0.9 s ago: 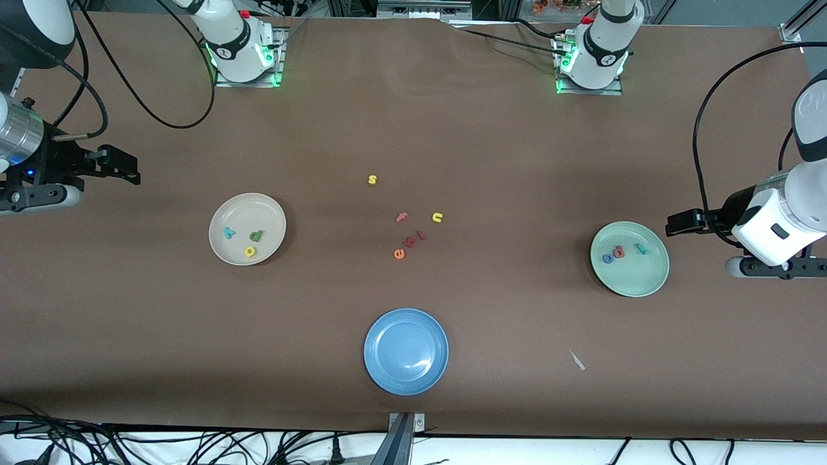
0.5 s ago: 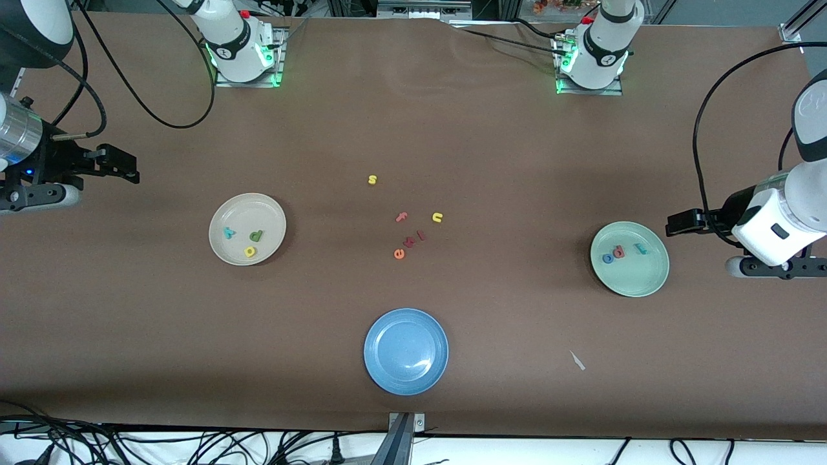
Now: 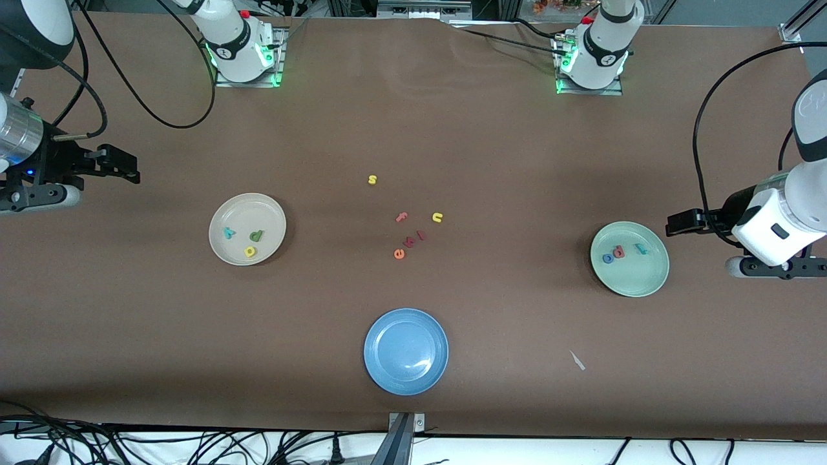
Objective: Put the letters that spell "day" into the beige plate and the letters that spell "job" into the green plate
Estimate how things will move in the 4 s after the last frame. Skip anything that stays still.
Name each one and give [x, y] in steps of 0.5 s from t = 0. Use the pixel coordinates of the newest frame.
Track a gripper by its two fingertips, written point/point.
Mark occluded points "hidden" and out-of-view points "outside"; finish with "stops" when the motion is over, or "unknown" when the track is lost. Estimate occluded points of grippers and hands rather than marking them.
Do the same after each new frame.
robot's right gripper: [86, 186]/[136, 179] [85, 190]/[135, 182] [84, 191]/[135, 183] [81, 191]/[132, 183] [80, 190]/[131, 183] [77, 190]/[128, 183] [70, 190]/[121, 182] stops

